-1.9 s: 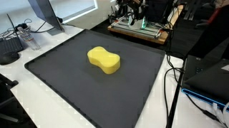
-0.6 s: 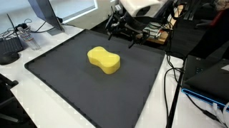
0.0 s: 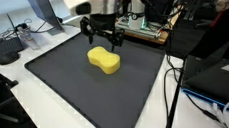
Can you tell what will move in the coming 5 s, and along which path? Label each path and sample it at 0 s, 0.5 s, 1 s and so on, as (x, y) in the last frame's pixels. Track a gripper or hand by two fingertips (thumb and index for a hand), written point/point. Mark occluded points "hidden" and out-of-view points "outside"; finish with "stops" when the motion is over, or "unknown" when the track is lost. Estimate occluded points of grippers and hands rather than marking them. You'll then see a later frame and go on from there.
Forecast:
gripper: (92, 42)/(111, 49) (80, 43)/(95, 49) (73, 43)/(84, 50) (74, 44)/(82, 50) (81, 41)/(87, 48) (93, 35)/(98, 41) (102, 32)/(106, 38) (102, 33)/(106, 39) (99, 39)/(104, 46) (96, 48)/(101, 55) (96, 52)/(101, 60)

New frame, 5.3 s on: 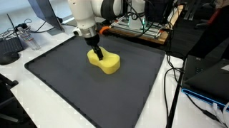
gripper: (96, 53)/(101, 60) (97, 55)/(100, 59) (98, 57)/(98, 58) (98, 57)/(98, 57) (96, 56)/(96, 56) (96, 56)/(96, 56) (96, 51)/(98, 54) (92, 42)/(96, 49) (94, 38)/(98, 47) (95, 39)/(96, 51) (97, 43)/(96, 56)

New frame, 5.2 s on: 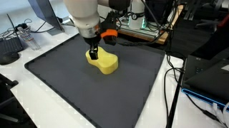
gripper: (97, 44)/(96, 58) (97, 50)/(94, 64) (100, 53)/(95, 67) (97, 51)/(92, 64) (88, 45)/(83, 57) (82, 39)/(79, 48) (84, 36)/(83, 40) (87, 38)/(88, 38) (89, 41)/(89, 40) (88, 43)/(87, 41) (91, 41)/(91, 41)

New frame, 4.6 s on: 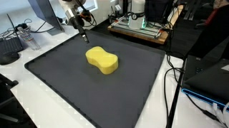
gripper: (89, 43)/(87, 42) (92, 40)/(91, 40) (94, 34)/(96, 34) (101, 33)/(106, 35) (105, 29)/(115, 33) (112, 20)/(125, 26) (116, 22)/(131, 30) (115, 22)/(130, 29) (121, 35)/(136, 42) (118, 50)/(132, 56) (110, 56)/(123, 63)

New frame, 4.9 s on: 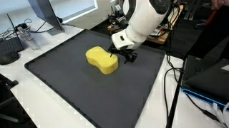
person's hand: (213, 7)/(217, 9) (212, 9)/(216, 11) (210, 10)/(214, 13) (209, 11)/(212, 14) (208, 11)/(212, 14) (208, 11)/(212, 13) (208, 10)/(212, 13) (208, 9)/(211, 11) (206, 8)/(210, 10) (205, 7)/(210, 8) (203, 6)/(208, 7)
gripper: (112, 56)/(124, 62) (107, 59)/(118, 66) (107, 59)/(118, 67) (107, 60)/(118, 68) (107, 60)/(117, 68) (108, 61)/(114, 67) (109, 63)/(111, 65) stops

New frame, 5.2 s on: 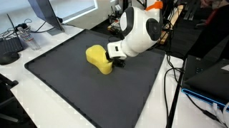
gripper: (109, 63)/(110, 64) (108, 63)/(109, 64) (108, 63)/(109, 64) (106, 62)/(110, 65) (103, 60)/(113, 67) (103, 57)/(114, 64) (106, 51)/(119, 58) (113, 44)/(128, 50) (121, 37)/(136, 44) (120, 43)/(135, 50) (121, 54)/(135, 61)

